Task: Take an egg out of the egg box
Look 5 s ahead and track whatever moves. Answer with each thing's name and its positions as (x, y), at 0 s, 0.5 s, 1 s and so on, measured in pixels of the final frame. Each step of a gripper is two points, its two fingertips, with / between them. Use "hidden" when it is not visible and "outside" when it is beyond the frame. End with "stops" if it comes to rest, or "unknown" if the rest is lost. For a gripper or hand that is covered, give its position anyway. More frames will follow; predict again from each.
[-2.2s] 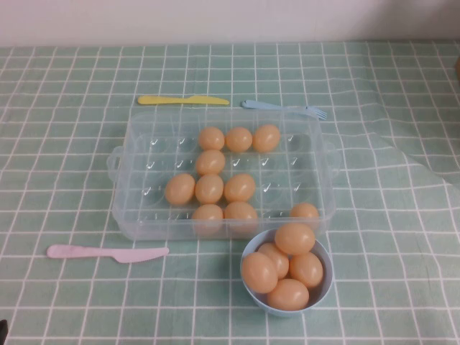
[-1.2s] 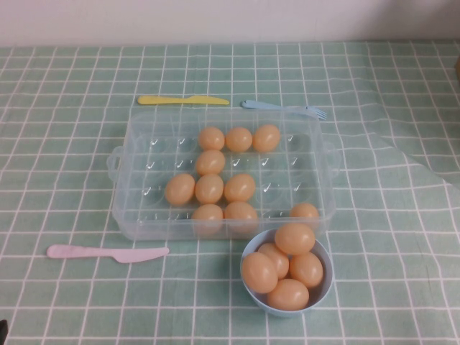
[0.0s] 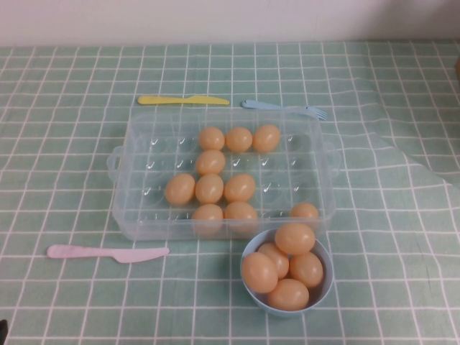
robot's right gripper: outside (406, 229)/(406, 229) (276, 202)/(280, 199) (234, 205)/(256, 188) (232, 205)/(254, 190) (232, 203)/(255, 189) (234, 209)/(257, 196) (234, 209)/(257, 195) (230, 212)/(254, 198) (230, 213)/(255, 200) (231, 221)/(256, 207)

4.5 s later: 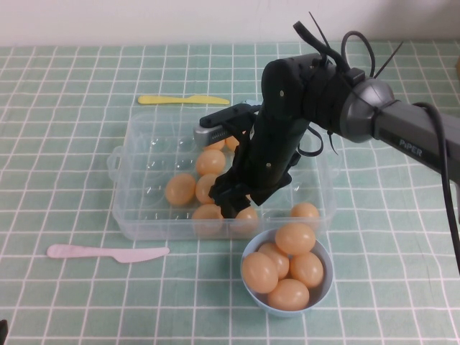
brown egg: (241, 218) (244, 218) (258, 215) (318, 197) (296, 253) (290, 263) (287, 266) (292, 271) (311, 280) stops
robot's right gripper: (230, 213)/(255, 200) (231, 221)/(256, 207) (233, 205)/(254, 194) (298, 198)/(319, 180) (298, 268)/(298, 238) (293, 280)/(292, 252) (288, 280)/(287, 252) (288, 281)/(287, 253) (290, 282)/(289, 248) (292, 256)/(298, 227) (348, 231)/(348, 230)

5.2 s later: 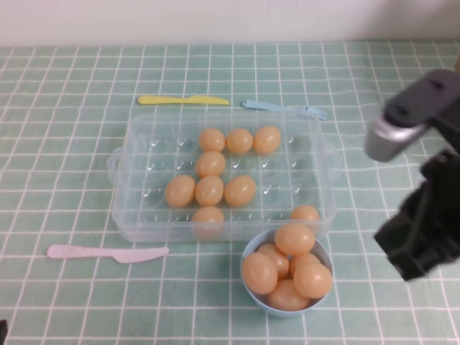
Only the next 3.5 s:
robot's right gripper: (386, 237)/(386, 237) (414, 265)/(414, 265) outside outside outside stops

